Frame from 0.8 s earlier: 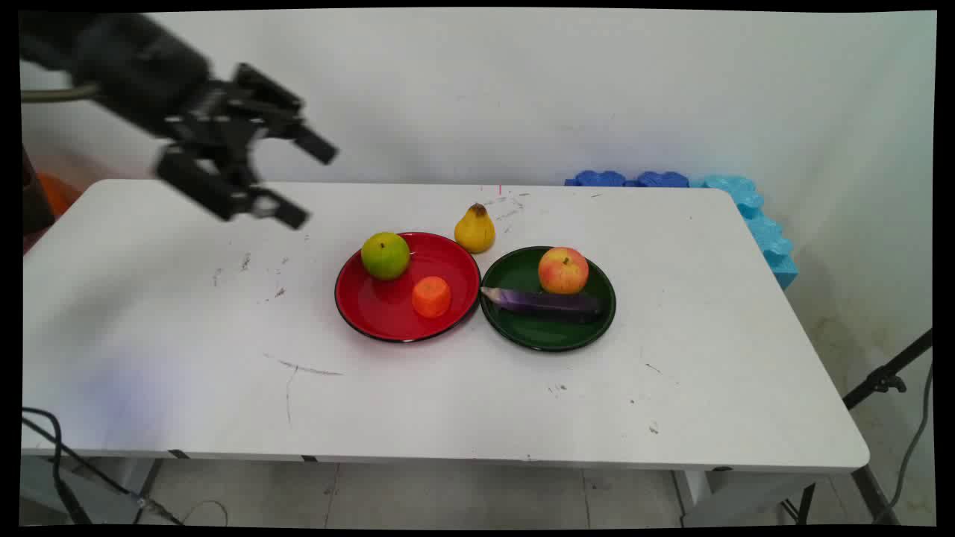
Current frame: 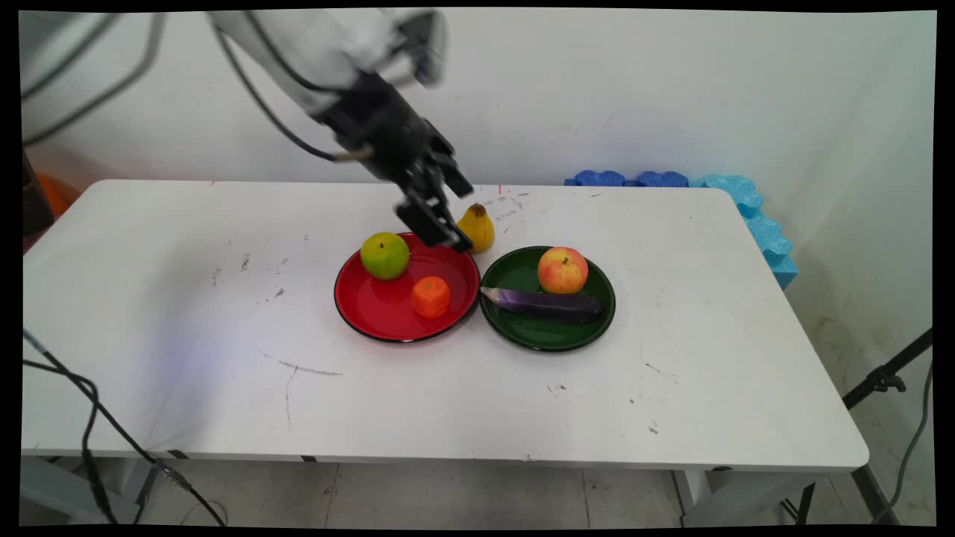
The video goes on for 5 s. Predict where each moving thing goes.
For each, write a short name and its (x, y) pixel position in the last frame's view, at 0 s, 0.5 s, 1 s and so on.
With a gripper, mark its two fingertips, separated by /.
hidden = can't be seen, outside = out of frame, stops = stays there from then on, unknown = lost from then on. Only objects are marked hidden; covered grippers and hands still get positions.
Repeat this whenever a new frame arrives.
purple eggplant: (543, 304) (543, 304) (543, 304) (543, 304) (544, 307) (549, 303) (551, 280) (507, 294) (455, 343) (459, 364) (462, 386)
robot gripper: (467, 248)/(470, 192) (492, 279)/(495, 227) (517, 311)/(519, 261) (532, 322)/(534, 274) (539, 325)/(539, 289) (544, 315)/(544, 292) (549, 291)/(549, 270) (494, 306)/(497, 281) (445, 357)/(452, 328) (453, 382)/(459, 348) (461, 408)/(466, 368)

